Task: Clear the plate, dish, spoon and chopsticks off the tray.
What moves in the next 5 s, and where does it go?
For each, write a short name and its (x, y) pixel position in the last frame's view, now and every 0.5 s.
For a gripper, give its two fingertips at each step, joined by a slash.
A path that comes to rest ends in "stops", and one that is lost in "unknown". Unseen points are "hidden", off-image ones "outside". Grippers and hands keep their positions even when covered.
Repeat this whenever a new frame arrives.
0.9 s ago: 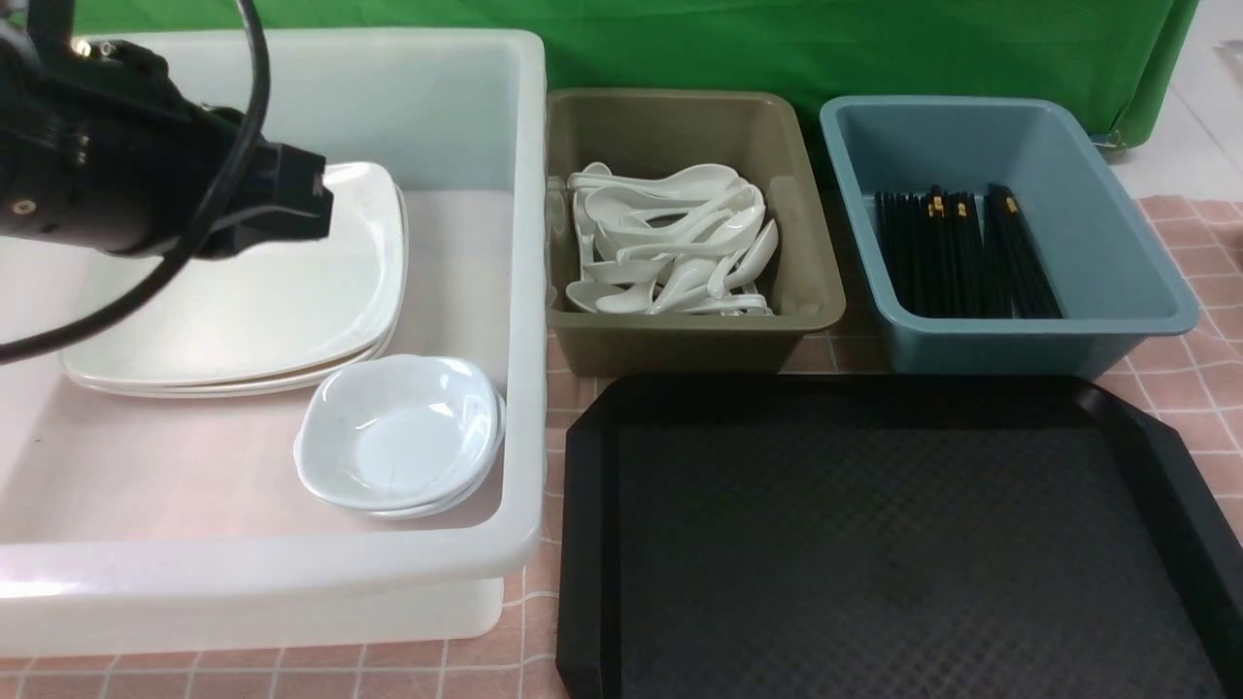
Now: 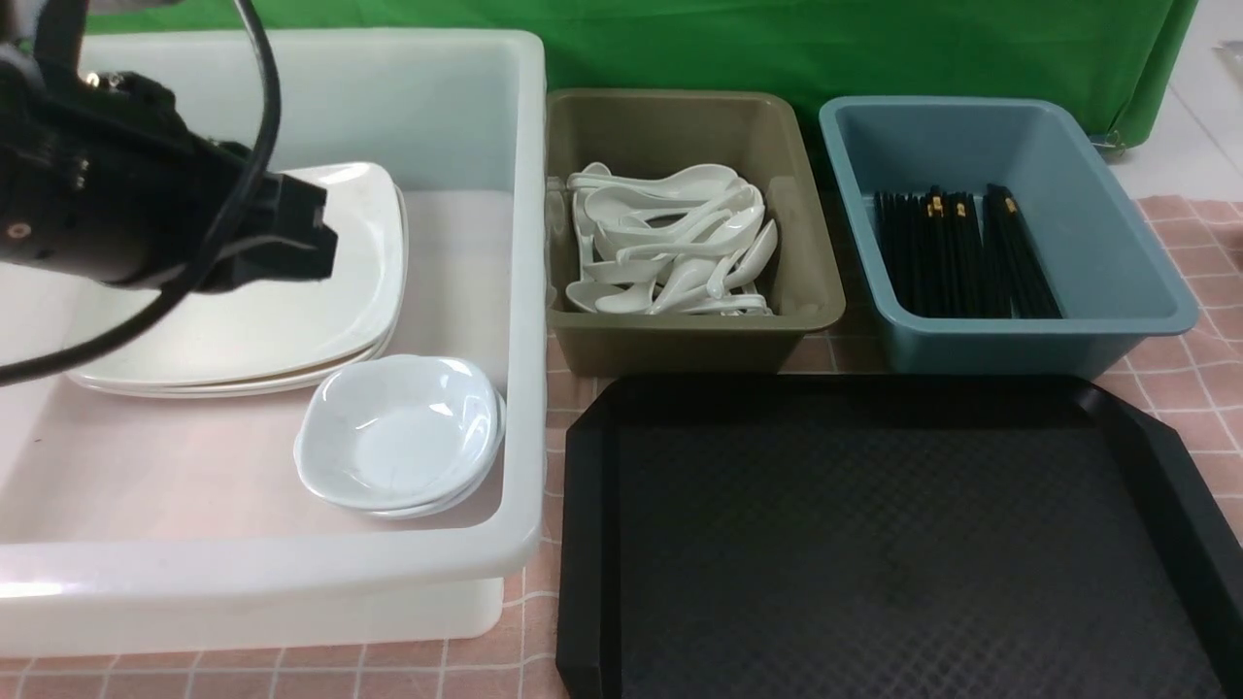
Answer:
robot's left gripper: (313, 247)/(315, 247) (318, 263)/(319, 263) (317, 316)/(318, 316) (312, 343)/(313, 343) (288, 342)/(289, 342) (126, 420)/(128, 421) (18, 532)/(20, 533) (36, 540)/(38, 540) outside (35, 621)/(37, 621) (35, 621)/(37, 621)
robot's right gripper: outside (1226, 691)/outside outside outside outside stops

